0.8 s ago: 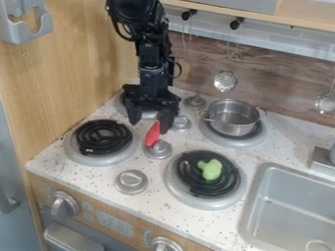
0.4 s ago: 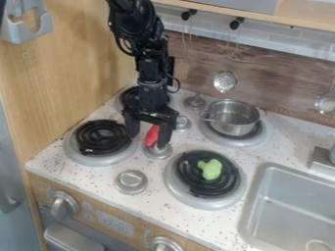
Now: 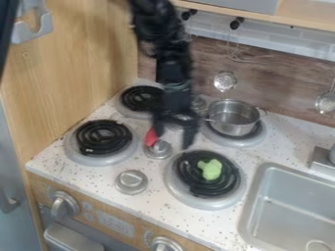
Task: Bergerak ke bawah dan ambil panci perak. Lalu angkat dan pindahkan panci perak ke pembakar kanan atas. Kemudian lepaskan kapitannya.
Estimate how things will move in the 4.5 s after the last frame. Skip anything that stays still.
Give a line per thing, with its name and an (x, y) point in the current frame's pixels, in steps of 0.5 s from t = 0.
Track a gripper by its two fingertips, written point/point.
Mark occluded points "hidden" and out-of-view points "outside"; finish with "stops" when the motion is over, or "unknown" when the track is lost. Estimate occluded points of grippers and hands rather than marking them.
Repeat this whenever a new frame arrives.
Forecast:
silver pot: (233, 117) (233, 117) (233, 117) (233, 119) (231, 122) (202, 124) (157, 130) (110, 133) (95, 133) (95, 131)
black robot gripper: (158, 136)/(185, 149) (207, 119)/(232, 132) (232, 122)/(254, 134) (238, 128)/(254, 144) (242, 132)/(249, 141) (219, 131)/(223, 136) (176, 135)/(180, 140) (132, 136)/(137, 141) (119, 137)/(124, 142) (119, 137)/(124, 142)

